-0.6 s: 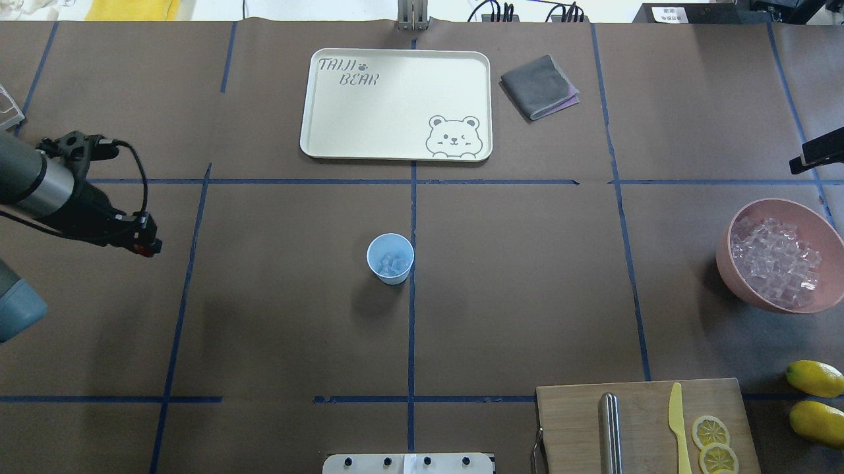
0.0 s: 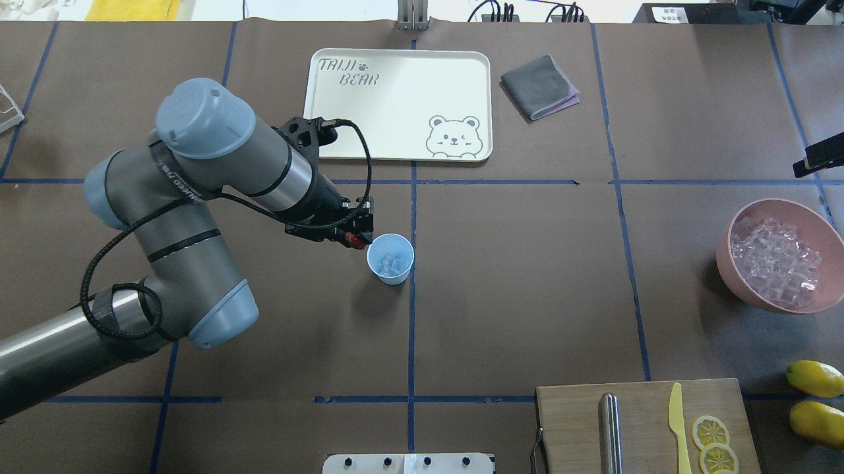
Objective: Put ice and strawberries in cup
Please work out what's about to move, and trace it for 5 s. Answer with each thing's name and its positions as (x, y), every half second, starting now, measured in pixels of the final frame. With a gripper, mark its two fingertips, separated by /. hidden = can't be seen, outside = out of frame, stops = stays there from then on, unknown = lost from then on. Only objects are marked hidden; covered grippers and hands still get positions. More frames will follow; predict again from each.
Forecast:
red strawberry: (353, 240) (368, 253) (382, 265) stops
robot's left gripper: (352, 249)/(370, 246) (375, 253)/(392, 251) (368, 258)/(404, 254) (323, 239)/(366, 232) (172, 213)/(214, 220) outside/(30, 203) outside outside outside outside outside
robot's right gripper: (797, 171)/outside (796, 171)/outside (795, 170)/outside (798, 169)/outside (834, 169)/outside outside outside outside outside outside outside

